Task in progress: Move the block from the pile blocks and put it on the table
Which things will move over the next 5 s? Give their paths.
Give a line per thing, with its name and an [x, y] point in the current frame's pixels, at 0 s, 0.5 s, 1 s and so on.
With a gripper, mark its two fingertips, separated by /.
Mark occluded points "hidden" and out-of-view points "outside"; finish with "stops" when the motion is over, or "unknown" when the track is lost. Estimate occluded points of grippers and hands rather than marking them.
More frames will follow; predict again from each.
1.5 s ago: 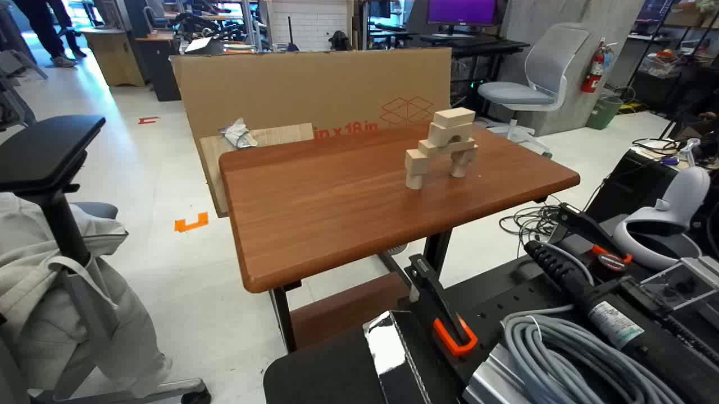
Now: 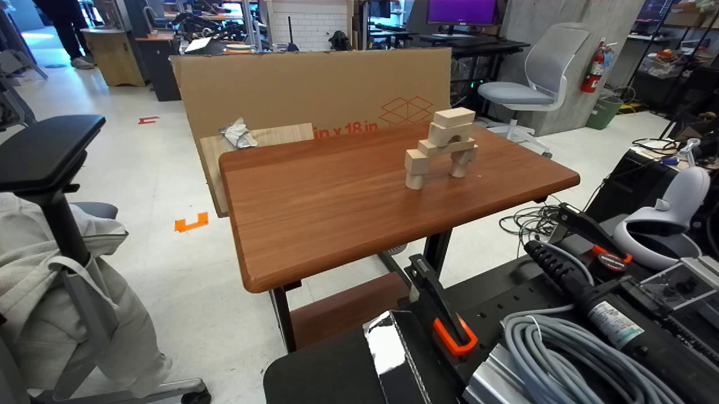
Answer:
gripper: outside outside outside outside outside outside [538, 41]/[495, 48] [513, 74]/[474, 83] [495, 97]/[458, 107] [484, 109]/[449, 119] [475, 114]/[450, 121]

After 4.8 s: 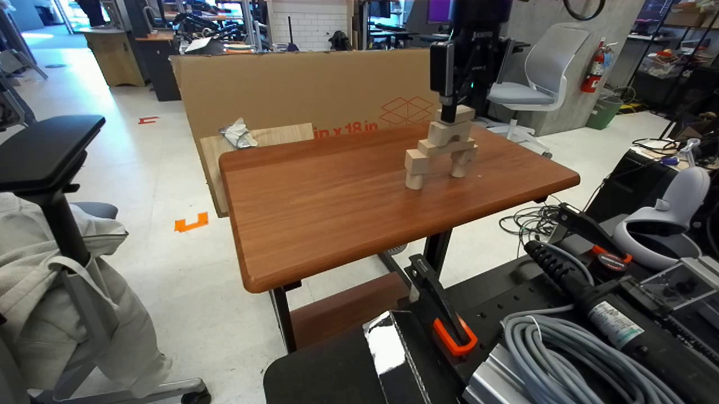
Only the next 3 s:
rectangular wooden block: [455, 114] [456, 106] [458, 89] [457, 80] [446, 114] [441, 140] [436, 167]
gripper: [476, 114]/[450, 121] [475, 109]/[450, 117] [481, 72]/[455, 76] [474, 80]/[449, 84] [463, 114]/[439, 118] [457, 135]/[434, 140] [454, 140]/[427, 146]

